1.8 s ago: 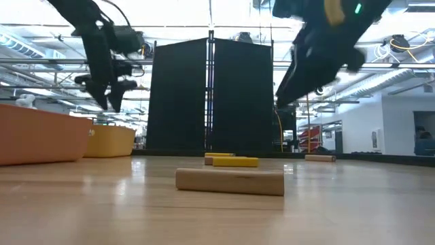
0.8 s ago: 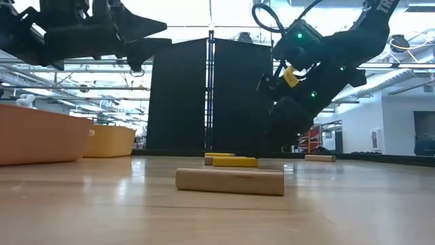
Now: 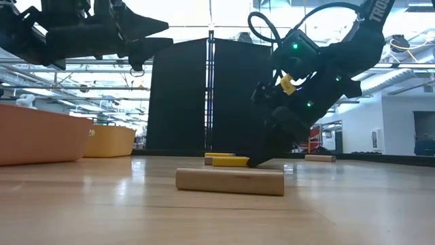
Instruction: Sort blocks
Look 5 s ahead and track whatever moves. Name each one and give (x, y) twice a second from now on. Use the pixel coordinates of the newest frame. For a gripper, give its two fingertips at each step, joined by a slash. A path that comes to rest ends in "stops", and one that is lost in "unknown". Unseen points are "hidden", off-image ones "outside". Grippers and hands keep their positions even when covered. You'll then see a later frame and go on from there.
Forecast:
yellow block: (235, 162) (237, 148) (228, 48) (228, 2) (227, 5) (228, 7) (228, 9) (226, 16) (199, 47) (145, 84) (105, 100)
robot's left gripper: (172, 40)/(169, 26) (172, 38)/(167, 24) (187, 43)/(179, 30) (226, 20)/(219, 5) (224, 2)/outside outside outside outside (210, 34)/(213, 30) (133, 82)/(139, 82) (107, 95)/(112, 97)
robot's right gripper: (251, 169)/(252, 167) (254, 152)/(255, 152) (241, 56)/(240, 60) outside/(231, 8) (233, 11)/(234, 17) (233, 12)/(234, 18) (233, 15)/(235, 24) (234, 20)/(236, 29) (242, 49)/(242, 55) stops

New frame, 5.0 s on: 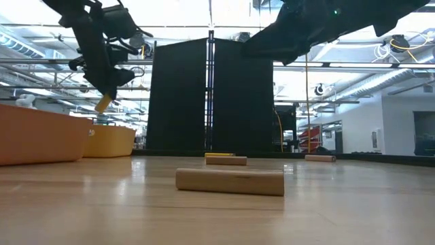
robot's left gripper: (107, 95)/(112, 97) (108, 96)/(116, 100) (123, 88)/(133, 91) (177, 54)/(181, 44) (178, 47)/(180, 38) stops
robot's right gripper: (241, 49)/(242, 55) (241, 49)/(241, 55) (241, 49)/(241, 55) (244, 74)/(247, 77) (234, 127)/(240, 126) (215, 140)/(223, 139) (226, 148)/(226, 148) (226, 151)/(226, 151) (226, 146)/(226, 146) (230, 151)/(230, 151) (226, 147)/(226, 147)

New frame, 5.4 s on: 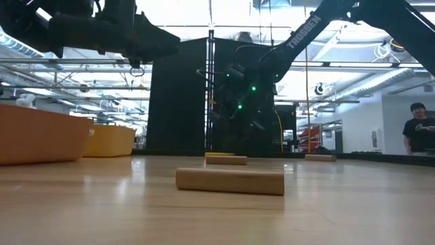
yellow block: (220, 156) (220, 154) (220, 154) (220, 154) (220, 154) (217, 154) (212, 156) stops
robot's left gripper: (178, 49)/(180, 41) (178, 48)/(180, 40) (178, 48)/(180, 40) (178, 48)/(180, 39) (178, 48)/(180, 39) (178, 47)/(180, 38) (178, 48)/(180, 39) (178, 44)/(180, 35) (178, 43)/(180, 33) (178, 43)/(180, 34) (179, 29)/(179, 17)
robot's right gripper: (224, 149)/(224, 149) (229, 153)/(229, 153) (232, 158)/(232, 158) (218, 144)/(218, 144) (223, 147)/(223, 147) (224, 149)/(224, 149) (224, 134)/(224, 134) (220, 147)/(220, 147) (224, 150)/(224, 150) (209, 140)/(209, 140) (204, 140)/(204, 140)

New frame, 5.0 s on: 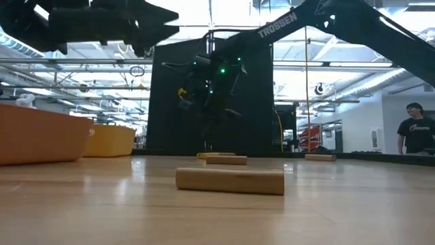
yellow block: (210, 156) (210, 156) (209, 156) (207, 156) (207, 156) (207, 156) (208, 156) (209, 156) (210, 156) (211, 156) (186, 139)
robot's left gripper: (179, 29)/(179, 17) (179, 24)/(178, 12) (174, 6)/outside (173, 5)/outside (175, 29)/(174, 16) (187, 98)/(197, 93) (206, 146)/(218, 146) (208, 145)/(219, 145) (202, 151)/(213, 153) (203, 157)/(212, 158) (193, 145)/(198, 146)
robot's right gripper: (204, 140)/(204, 140) (206, 144)/(206, 144) (198, 151)/(198, 151) (199, 144)/(199, 144) (208, 117)/(208, 117) (290, 75)/(290, 75) (311, 92)/(311, 92) (312, 94)/(312, 94) (311, 92)/(311, 92) stops

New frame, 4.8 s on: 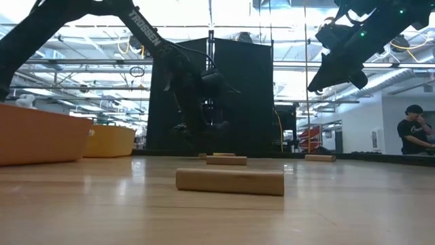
yellow block: (211, 156) (158, 121) (119, 103) (112, 116) hidden hidden hidden hidden hidden hidden hidden
plain wooden block: (226, 161) (226, 161) (226, 161) (226, 161) (226, 161) (226, 161) (226, 161) (226, 161) (226, 161) (226, 159) (220, 145)
robot's left gripper: (203, 157)/(209, 158) (165, 110)/(169, 111) (104, 108)/(111, 110) (102, 115)/(111, 118) (110, 117)/(122, 119) (164, 92)/(171, 91) (207, 97)/(209, 96) (223, 148)/(224, 151) (227, 153)/(227, 155) (225, 166)/(222, 169) (220, 160)/(219, 161)
robot's right gripper: (309, 90)/(309, 90) (309, 91)/(309, 91) (308, 90)/(308, 90) (298, 78)/(298, 78) (296, 73)/(296, 73) (294, 82)/(294, 82) (293, 80)/(293, 80) (286, 68)/(286, 68) (279, 60)/(279, 60) (277, 62)/(277, 62) (275, 74)/(275, 74)

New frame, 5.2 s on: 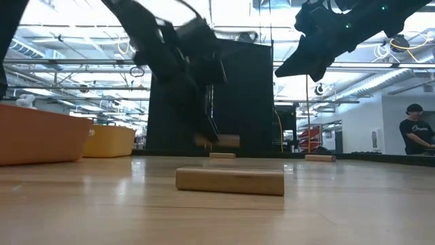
plain wooden block: (217, 140) (178, 101) hidden hidden hidden hidden hidden hidden hidden hidden hidden
robot's left gripper: (218, 145)/(217, 145) (118, 71)/(110, 62) outside outside outside outside (158, 7)/outside (180, 37)/(179, 31) (183, 39)/(182, 33) stops
robot's right gripper: (275, 74)/(275, 74) (268, 62)/(268, 62) (263, 48)/(263, 48) (262, 44)/(262, 44) (262, 44)/(262, 44) (263, 47)/(263, 47) (266, 56)/(266, 56) (283, 95)/(283, 95) (312, 122)/(312, 122) (319, 151)/(325, 151) (319, 157)/(328, 157)

